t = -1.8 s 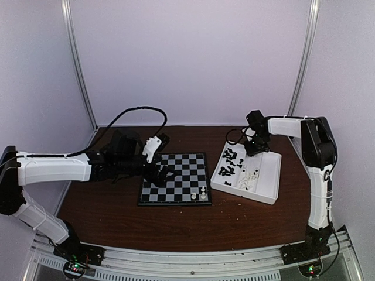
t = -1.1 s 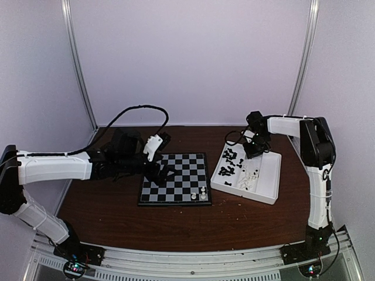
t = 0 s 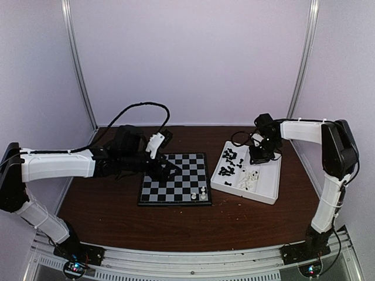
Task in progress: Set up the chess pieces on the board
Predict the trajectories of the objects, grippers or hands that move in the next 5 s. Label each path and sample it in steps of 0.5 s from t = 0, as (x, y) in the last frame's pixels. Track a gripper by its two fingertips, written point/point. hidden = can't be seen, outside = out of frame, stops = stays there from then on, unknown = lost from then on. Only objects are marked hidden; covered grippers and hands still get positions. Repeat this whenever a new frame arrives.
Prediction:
white chess pawn: (254, 174) (254, 174) (254, 174) (254, 174) (254, 174) (254, 174) (247, 172) (235, 168) (220, 167) (202, 175) (193, 181)
robot's left gripper: (167, 159)/(181, 171) (166, 160)/(181, 172) (166, 159)/(181, 172) (166, 160)/(180, 173) (165, 160)/(179, 174) (165, 160)/(179, 174) (164, 161)/(179, 175) (174, 164)/(189, 174) (191, 164)/(206, 171) (175, 167)/(193, 175) (149, 173)/(167, 178)
robot's right gripper: (251, 163)/(255, 163) (252, 168)/(256, 168) (250, 171)/(256, 171) (249, 170)/(254, 171) (249, 171)/(255, 171) (252, 172)/(254, 172) (253, 168)/(256, 168) (243, 162)/(246, 162) (220, 165)/(222, 165) (198, 173)/(200, 174) (194, 179)/(196, 179)

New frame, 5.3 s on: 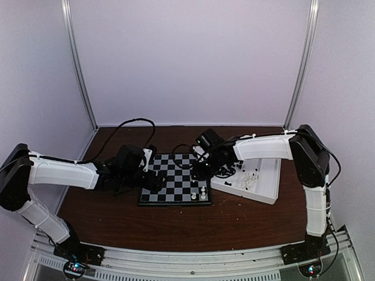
white chess pawn: (193, 180) (192, 181) (194, 182) (196, 185) (195, 189) (193, 191) (193, 191) (195, 190) (197, 188) stops
robot's left gripper: (149, 174)/(167, 179) (147, 176)/(166, 181) (147, 175)/(166, 181) (147, 176)/(165, 181) (149, 174)/(167, 181) (149, 174)/(167, 181) (161, 175)/(178, 183) (167, 177)/(182, 184) (148, 175)/(165, 180) (144, 170)/(161, 174) (143, 171)/(160, 175)

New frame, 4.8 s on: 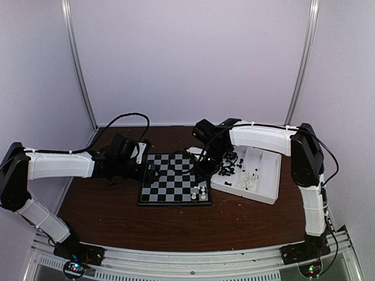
robot's left gripper: (143, 170)/(160, 175) (142, 169)/(159, 174) (141, 169)/(158, 173) (140, 169)/(157, 173) (139, 169)/(156, 172) (135, 169)/(152, 171) (135, 169)/(149, 166) (144, 178)/(153, 174) (146, 185)/(154, 181) (146, 184)/(153, 181) (140, 180)/(149, 178)
robot's right gripper: (197, 182)/(203, 178) (195, 185)/(200, 180) (198, 188)/(202, 183) (197, 189)/(201, 185) (197, 187)/(198, 185) (186, 179)/(188, 177) (168, 169)/(170, 167) (155, 176)/(157, 174) (156, 186)/(159, 184) (155, 188)/(159, 185) (155, 180)/(163, 174)

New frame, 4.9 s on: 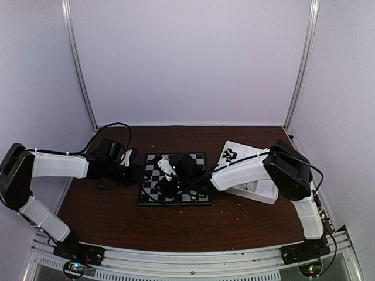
white chess pawn: hidden (155, 186) (155, 186) (155, 186) hidden hidden (190, 188) (193, 190) stops
robot's left gripper: (142, 181)/(150, 178) (144, 177)/(153, 177) (148, 180)/(156, 183) (149, 183)/(157, 185) (155, 185)/(156, 185) (173, 180)/(174, 180) (190, 185)/(191, 185) (194, 188)/(195, 188) (194, 189)/(197, 190) (194, 185)/(200, 188) (190, 166)/(197, 170)
robot's right gripper: (155, 188)/(162, 182) (167, 163)/(187, 152) (201, 150)/(225, 142) (205, 151)/(229, 143) (205, 151)/(229, 144) (209, 151)/(233, 144) (220, 148)/(244, 143) (220, 149)/(244, 144) (220, 149)/(244, 144) (221, 149)/(245, 144) (241, 150)/(258, 150)

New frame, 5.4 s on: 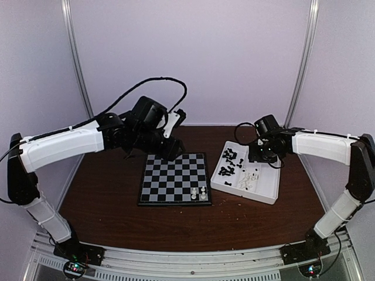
robot's left gripper: (174, 146)/(184, 151) (155, 147)/(170, 155) (149, 146)/(165, 155) stops
robot's right gripper: (249, 157)/(261, 158) (249, 164)/(253, 165) (243, 168)/(248, 169) (243, 167)/(246, 168) (248, 161)/(251, 162) (244, 169)/(249, 171) (242, 172)/(246, 173) (247, 167)/(250, 167) (247, 170)/(254, 170) (244, 171)/(252, 171) (239, 169)/(247, 168)

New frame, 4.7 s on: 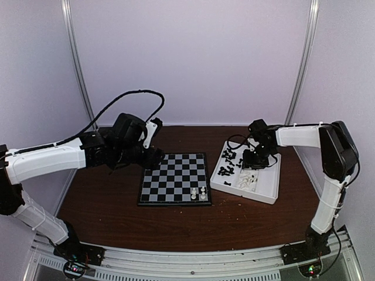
robot's right gripper: (243, 167)/(252, 168) (238, 170)/(246, 168) (242, 167)/(248, 167) (245, 173)/(251, 172) (244, 173)/(248, 172) (248, 171)/(249, 171) (248, 165)/(250, 165) (249, 161)/(258, 161) (247, 156)/(255, 152) (245, 167)/(251, 162) (248, 170)/(252, 166)

